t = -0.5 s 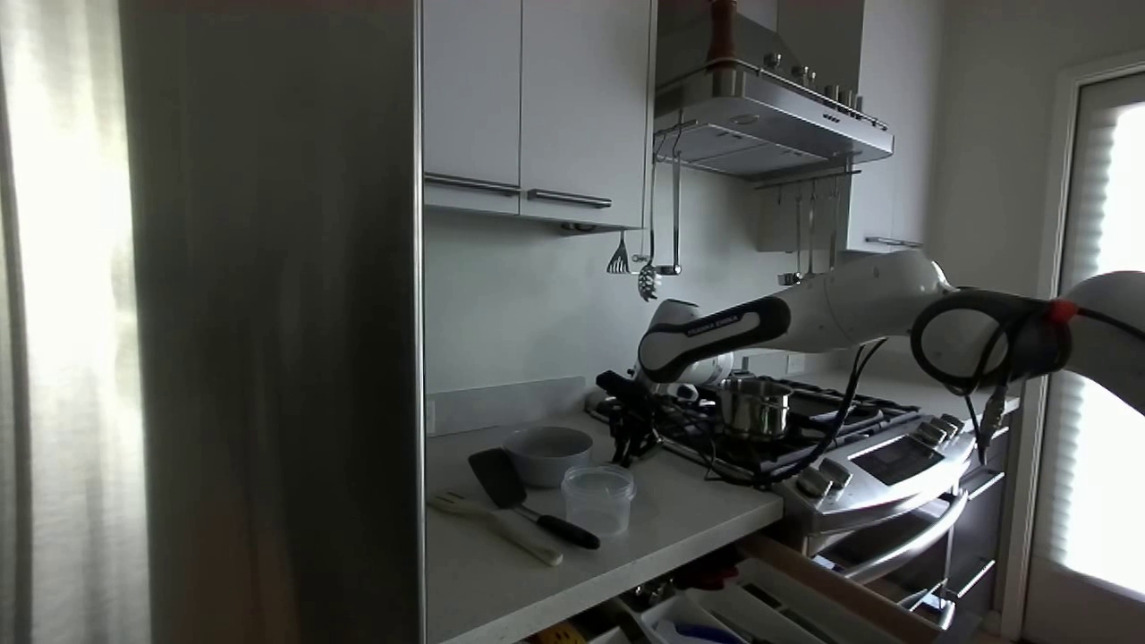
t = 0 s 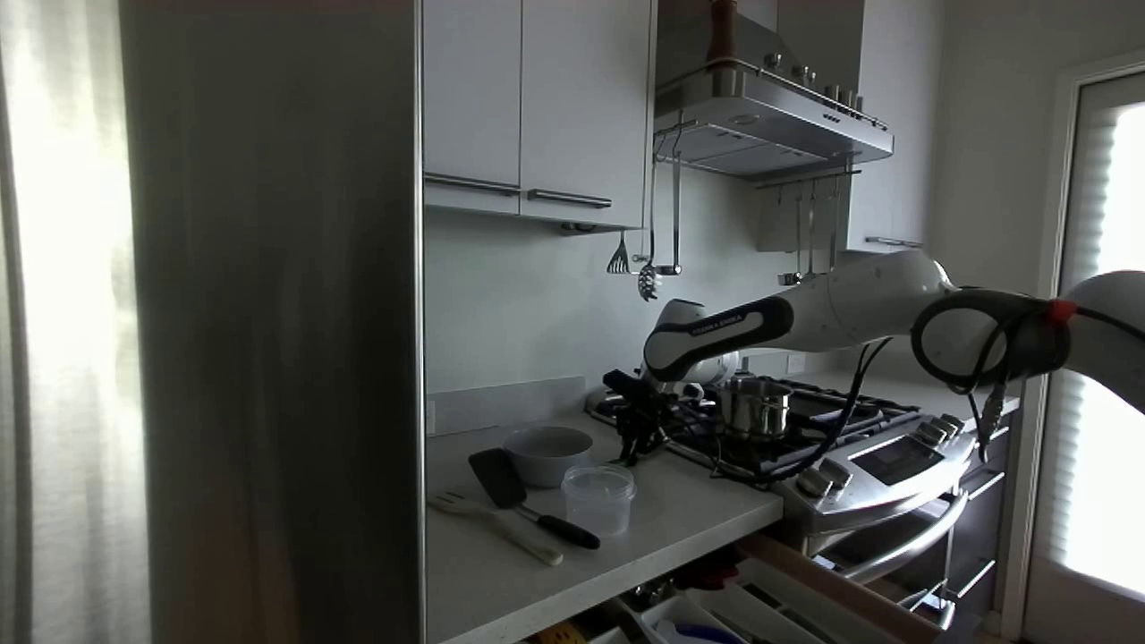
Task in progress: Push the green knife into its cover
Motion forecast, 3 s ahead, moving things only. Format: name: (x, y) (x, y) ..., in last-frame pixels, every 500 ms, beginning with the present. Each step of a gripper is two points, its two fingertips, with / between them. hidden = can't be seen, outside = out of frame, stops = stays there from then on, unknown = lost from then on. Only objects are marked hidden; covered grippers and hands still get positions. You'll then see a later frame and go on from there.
green knife with cover: (628, 458) (638, 466) (648, 474) (661, 483) (675, 492) stops
gripper: (632, 465)/(625, 459) (635, 465)/(628, 460) (658, 475)/(649, 472) (670, 476)/(659, 476) (691, 496)/(680, 498) (697, 484)/(669, 491) (703, 418)/(657, 423)

